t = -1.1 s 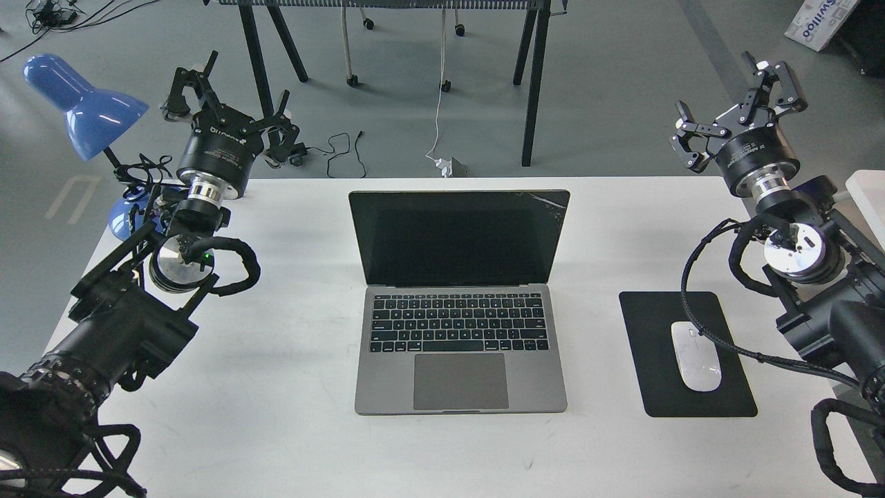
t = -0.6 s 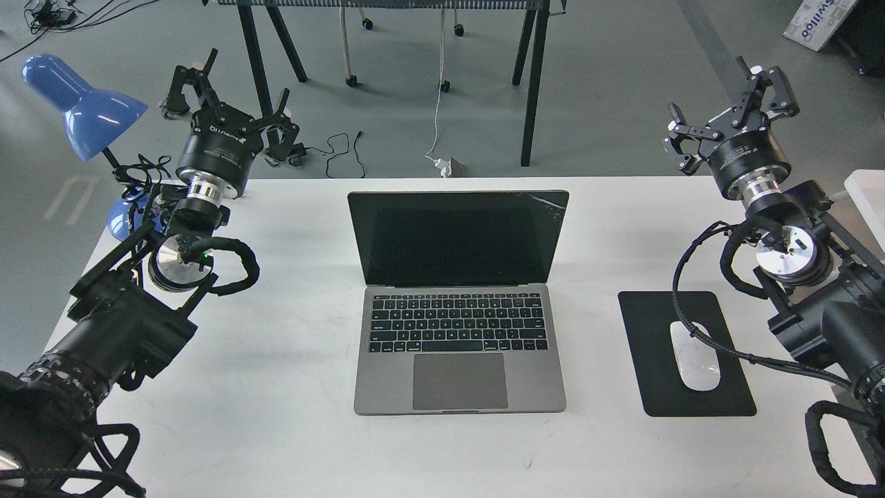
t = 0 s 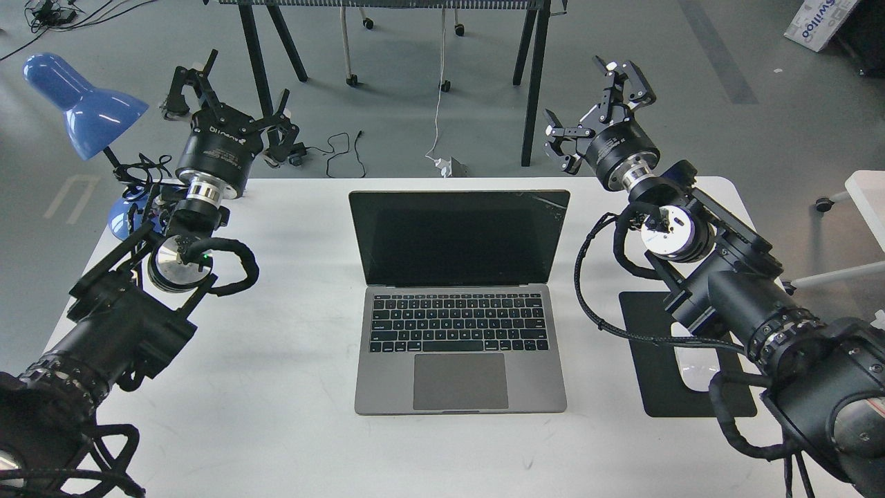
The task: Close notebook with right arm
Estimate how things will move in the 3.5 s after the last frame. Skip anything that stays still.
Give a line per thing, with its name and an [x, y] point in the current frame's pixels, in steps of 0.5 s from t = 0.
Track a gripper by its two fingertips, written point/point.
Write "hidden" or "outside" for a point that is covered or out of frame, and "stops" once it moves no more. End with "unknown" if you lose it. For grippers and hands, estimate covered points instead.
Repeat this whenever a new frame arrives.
grey laptop: [459, 300] [459, 320] [459, 347] stops
robot's right gripper: [596, 61]/[550, 110] [574, 121]/[534, 172] [568, 179]/[536, 233] [533, 252]/[520, 305] [529, 293]/[523, 345] [528, 298]/[523, 350] [609, 114]/[573, 170] unknown

